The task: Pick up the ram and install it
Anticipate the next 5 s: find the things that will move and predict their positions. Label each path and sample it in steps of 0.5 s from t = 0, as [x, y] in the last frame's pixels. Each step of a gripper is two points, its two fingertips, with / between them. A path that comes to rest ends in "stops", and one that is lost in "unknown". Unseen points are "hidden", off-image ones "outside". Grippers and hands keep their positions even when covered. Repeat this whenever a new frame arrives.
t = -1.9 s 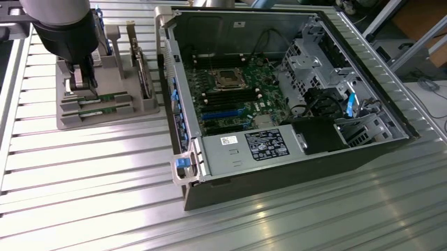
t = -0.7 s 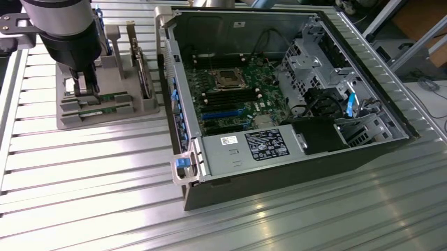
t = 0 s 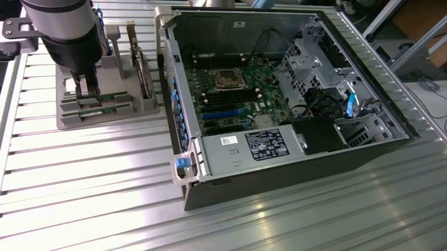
black robot gripper: [95, 105]/[93, 100] [96, 107]/[94, 101] [97, 108]/[95, 103] [98, 110]/[96, 105] [98, 112]/[96, 107] [99, 113]/[97, 108] [99, 112]/[98, 109] [99, 112]/[98, 109] [99, 112]/[98, 109] [99, 110]/[98, 107] [98, 108]/[97, 105]

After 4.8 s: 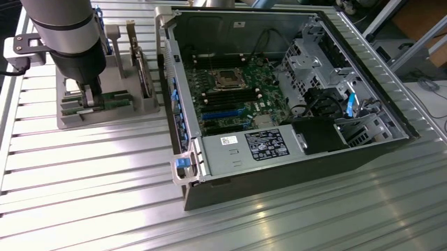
green RAM stick: [96, 107] [95, 106] [94, 104] [93, 102] [93, 101] [91, 99] [90, 97] [89, 94] [87, 91] [85, 87] [83, 82]
black robot gripper: [98, 109]/[97, 105] [97, 107]/[97, 104] [96, 105]/[96, 102] [96, 104]/[95, 100] [95, 102]/[94, 98] [94, 100]/[93, 96] [92, 97]/[92, 94] [92, 94]/[91, 91] [90, 91]/[89, 87] [88, 87]/[87, 83] [86, 82]/[85, 79]

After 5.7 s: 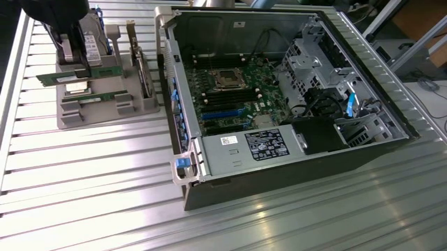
green RAM stick: [80, 76] [77, 70] [74, 65] [72, 59] [70, 54] [69, 52] [68, 50] [76, 50] [83, 51] [91, 51] [102, 51]
black robot gripper: [83, 76]/[82, 73] [81, 70]/[80, 67] [78, 65]/[77, 61] [75, 59]/[75, 55] [73, 54]/[72, 50] [72, 52]/[71, 48] [71, 50]/[71, 46] [79, 50]/[79, 46] [87, 50]/[87, 46] [95, 50]/[95, 46] [106, 50]/[105, 46]

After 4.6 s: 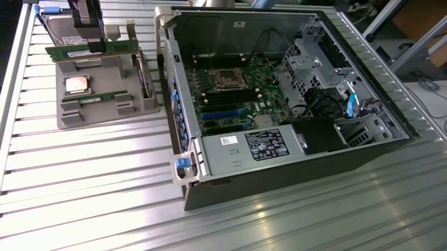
green RAM stick: [93, 51] [104, 51] [111, 51] [117, 51] [125, 51] [132, 51] [140, 51] [148, 52] [157, 52] [167, 52] [178, 52]
black robot gripper: [97, 50]/[96, 46] [108, 50]/[107, 46] [115, 50]/[115, 46] [122, 50]/[122, 46] [130, 50]/[129, 46] [137, 51]/[137, 46] [145, 51]/[144, 47] [153, 51]/[152, 47] [162, 51]/[162, 47] [172, 51]/[172, 47] [182, 51]/[182, 47]

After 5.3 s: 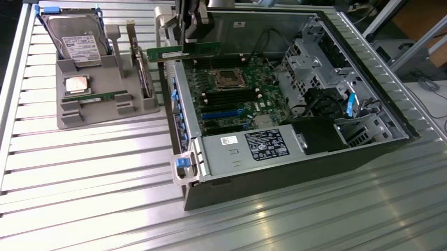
green RAM stick: [184, 52] [195, 52] [206, 52] [218, 52] [229, 53] [240, 53] [251, 53] [257, 53] [266, 53] [271, 53] [274, 52]
black robot gripper: [189, 52]/[188, 47] [200, 52]/[200, 47] [212, 52]/[211, 47] [223, 52]/[222, 48] [234, 52]/[233, 48] [245, 52]/[245, 48] [256, 52]/[256, 48] [262, 52]/[262, 48] [271, 52]/[271, 48] [277, 52]/[276, 48] [280, 51]/[279, 47]

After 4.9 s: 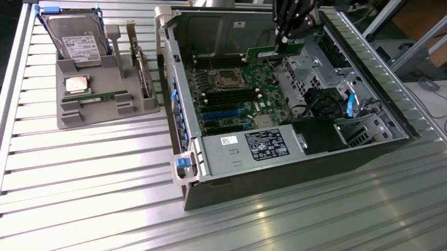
green RAM stick: [275, 52] [273, 49] [272, 46] [273, 45] [274, 45] [273, 46] [269, 49] [266, 53] [262, 56] [258, 59] [256, 64]
black robot gripper: [280, 52]/[279, 48] [279, 48]/[278, 45] [278, 45]/[277, 41] [278, 44]/[278, 40] [279, 44]/[279, 40] [279, 45]/[278, 42] [275, 49]/[274, 45] [271, 52]/[271, 48] [268, 55]/[267, 52] [264, 59]/[263, 55] [262, 63]/[261, 59]

